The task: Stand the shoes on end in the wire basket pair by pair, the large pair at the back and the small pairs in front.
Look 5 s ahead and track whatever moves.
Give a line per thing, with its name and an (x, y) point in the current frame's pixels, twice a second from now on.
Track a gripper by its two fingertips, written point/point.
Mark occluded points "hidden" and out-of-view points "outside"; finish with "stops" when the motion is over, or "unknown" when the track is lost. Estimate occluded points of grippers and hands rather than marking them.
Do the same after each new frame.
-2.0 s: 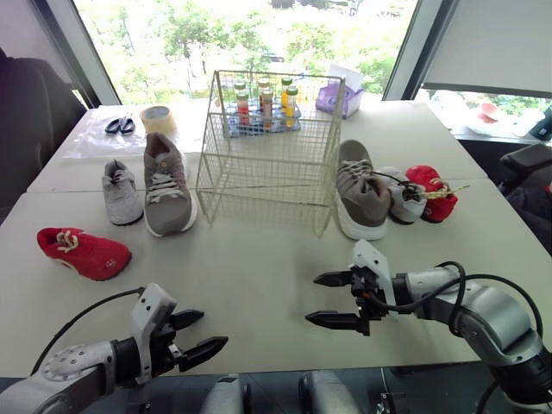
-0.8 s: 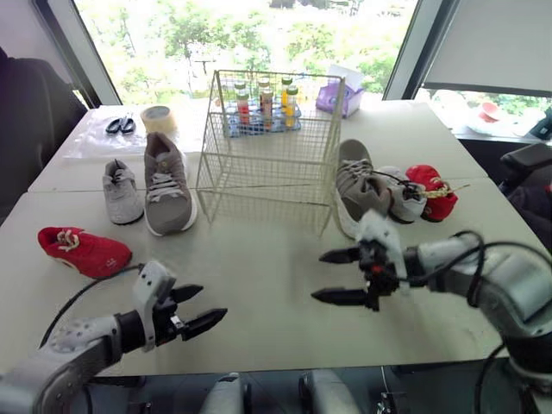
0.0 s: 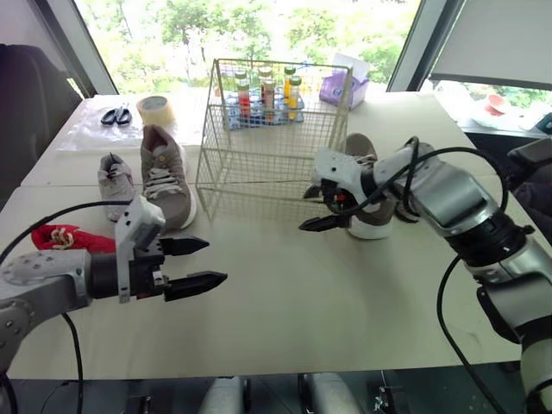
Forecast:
wire basket: (272, 144) (268, 142) (262, 161) (259, 165) (271, 168) (253, 170) (254, 170) (254, 169) (255, 167) (255, 166) (264, 165)
large grey sneaker: (367, 186) (363, 185) (359, 185) (360, 187) (368, 192) (351, 189) (352, 189) (353, 179) (381, 118) (392, 37) (280, 124)
large grey sneaker: (166, 179) (165, 179) (161, 181) (164, 181) (174, 180) (162, 187) (163, 187) (161, 187) (160, 185) (156, 184) (166, 181)
small white shoe: (404, 192) (399, 191) (396, 190) (398, 192) (408, 199) (389, 193) (390, 193) (389, 193) (393, 190) (396, 189) (404, 191)
left gripper: (210, 244)/(228, 275) (209, 247)/(229, 278) (212, 253)/(231, 284) (219, 247)/(238, 278) (243, 240)/(256, 272) (261, 261)/(274, 297) (253, 271)/(267, 306) (249, 267)/(265, 301) (241, 251)/(256, 281) (204, 179)/(212, 197) (155, 127)/(161, 131)
right gripper: (303, 197)/(298, 228) (307, 207)/(305, 213) (308, 225)/(307, 232) (323, 202)/(319, 231) (408, 152)/(374, 165) (402, 204)/(364, 208) (379, 193)/(351, 197) (372, 182)/(363, 187) (410, 133)/(399, 143) (443, 21)/(431, 32) (359, 86)/(347, 110)

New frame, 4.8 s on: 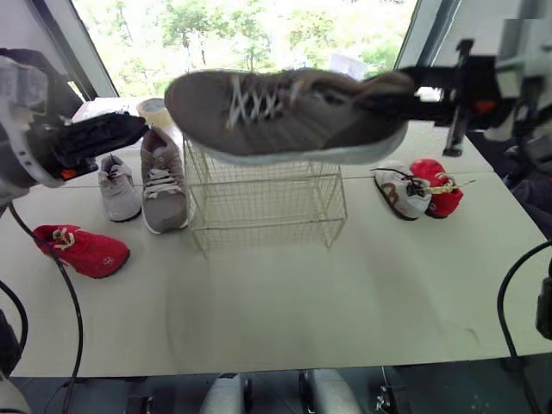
large grey sneaker: (286, 117) (271, 135) (268, 98) (275, 75) (298, 74) (322, 73) (311, 75) (301, 78) (284, 99) (287, 115) (288, 118)
left gripper: (145, 120)/(150, 128) (169, 138)/(178, 136) (169, 121)/(177, 115) (179, 113)/(186, 106) (203, 121)/(210, 113) (228, 129)/(234, 121) (218, 155)/(231, 156) (208, 182)/(228, 192) (203, 204)/(229, 221) (207, 204)/(232, 220) (189, 167)/(213, 179)
right gripper: (362, 83)/(352, 103) (355, 91)/(340, 121) (417, 80)/(396, 96) (432, 73)/(411, 79) (377, 72)/(362, 71) (322, 71)/(314, 64) (317, 68)/(304, 81) (312, 66)/(294, 99) (304, 72)/(288, 122) (340, 49)/(323, 93) (368, 22)/(352, 75)

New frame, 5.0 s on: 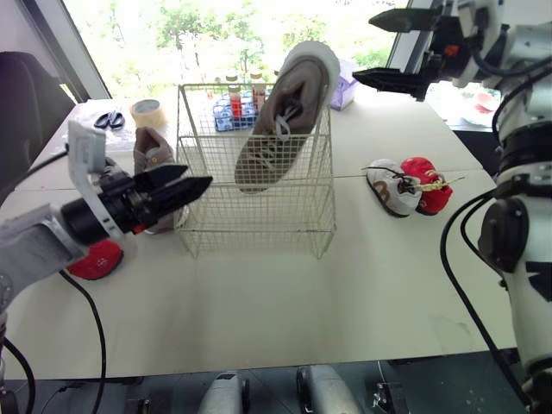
large grey sneaker: (288, 118) (288, 117) (288, 116) (289, 115) (287, 113) (287, 103) (291, 84) (290, 97) (289, 105) stops
left gripper: (189, 167)/(213, 179) (157, 152)/(168, 161) (156, 142)/(164, 153) (192, 144)/(211, 159) (210, 150)/(230, 164) (215, 159)/(237, 173) (218, 170)/(241, 185) (216, 169)/(240, 183) (200, 165)/(221, 177) (161, 158)/(173, 164) (149, 159)/(159, 164)
right gripper: (368, 22)/(352, 75) (327, 87)/(311, 130) (317, 112)/(287, 136) (331, 89)/(291, 96) (317, 90)/(294, 98) (308, 84)/(294, 92) (308, 62)/(295, 72) (315, 79)/(296, 85) (319, 100)/(300, 113) (316, 125)/(307, 162) (316, 144)/(314, 198)

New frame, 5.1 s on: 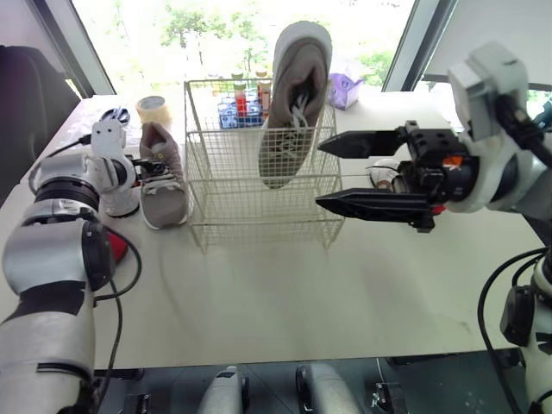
wire basket: (263, 165) (269, 164) (270, 162) (277, 163) (281, 164) stops
large grey sneaker: (295, 104) (301, 105) (303, 102) (311, 104) (315, 106) (316, 110) stops
large grey sneaker: (163, 177) (168, 175) (148, 129) (192, 42) (217, 18) (229, 37) (240, 51) (242, 51) (246, 50) (243, 73) (239, 100)
small white shoe: (396, 187) (401, 189) (404, 189) (410, 193) stops
left gripper: (155, 162)/(166, 167) (159, 172)/(170, 175) (132, 131)/(143, 135) outside outside outside (214, 18)/(233, 20) (216, 17)/(235, 19) (221, 24)/(240, 30) (217, 63)/(248, 69) (209, 94)/(255, 105)
right gripper: (317, 147)/(315, 201) (321, 136)/(313, 187) (325, 127)/(312, 175) (361, 116)/(349, 153) (379, 117)/(367, 149) (385, 126)/(373, 158) (390, 132)/(377, 163) (384, 136)/(370, 165) (381, 136)/(366, 164) (375, 140)/(360, 168) (366, 147)/(352, 174)

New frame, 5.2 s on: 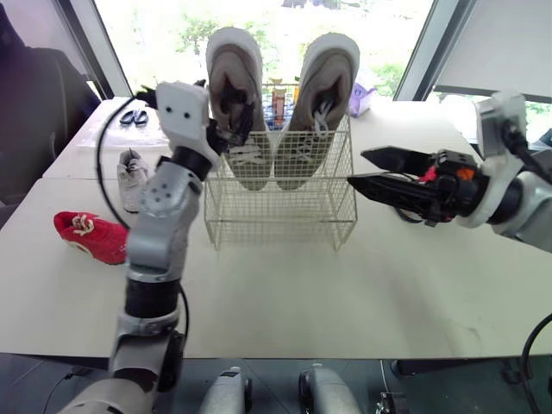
wire basket: (280, 166) (283, 167) (280, 167) (274, 167) (272, 167) (274, 166) (268, 165) (273, 164) stops
large grey sneaker: (317, 111) (320, 112) (318, 112) (310, 111) (308, 111) (310, 110) (305, 108) (310, 105) stops
large grey sneaker: (241, 109) (238, 109) (234, 109) (227, 110) (225, 110) (226, 110) (219, 109) (224, 104) stops
small white shoe: (409, 195) (411, 195) (408, 194) (404, 192) (415, 169) (487, 63) hidden (288, 84) (293, 89) (275, 135) (269, 102)
left gripper: (204, 81)/(254, 103) (193, 141)/(229, 160) (217, 197)/(242, 221) (244, 226)/(267, 258) (238, 216)/(261, 244) (210, 168)/(231, 181) (197, 116)/(207, 129) (201, 107)/(217, 130) (193, 133)/(202, 140) (213, 132)/(222, 133) (222, 104)/(229, 99)
right gripper: (361, 154)/(346, 179) (411, 165)/(383, 179) (438, 180)/(402, 187) (429, 195)/(395, 202) (430, 173)/(405, 182) (492, 67)/(466, 78) outside (363, 84)/(333, 111) (362, 87)/(333, 112) (337, 120)/(313, 149) (326, 89)/(307, 103)

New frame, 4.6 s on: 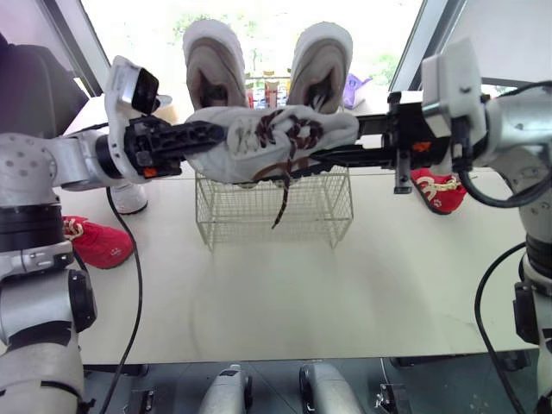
small white shoe: (272, 144) (268, 92) (268, 56) (282, 80) (311, 79) (348, 118) (323, 152) (315, 166) (314, 166) (318, 166) (319, 166)
left gripper: (217, 132)/(226, 132) (223, 97)/(230, 90) (229, 76)/(235, 65) (238, 110)/(246, 105) (241, 149)/(253, 157) (227, 182)/(241, 201) (225, 174)/(239, 188) (216, 165)/(233, 179) (151, 143)/(173, 154) (89, 167)/(97, 173) (114, 177)/(123, 181)
right gripper: (332, 126)/(309, 156) (324, 79)/(307, 90) (317, 40)/(306, 34) (319, 29)/(308, 23) (334, 37)/(321, 39) (361, 88)/(347, 110) (337, 117)/(331, 142) (336, 99)/(330, 145) (334, 110)/(343, 172) (309, 196)/(326, 258) (311, 174)/(321, 234)

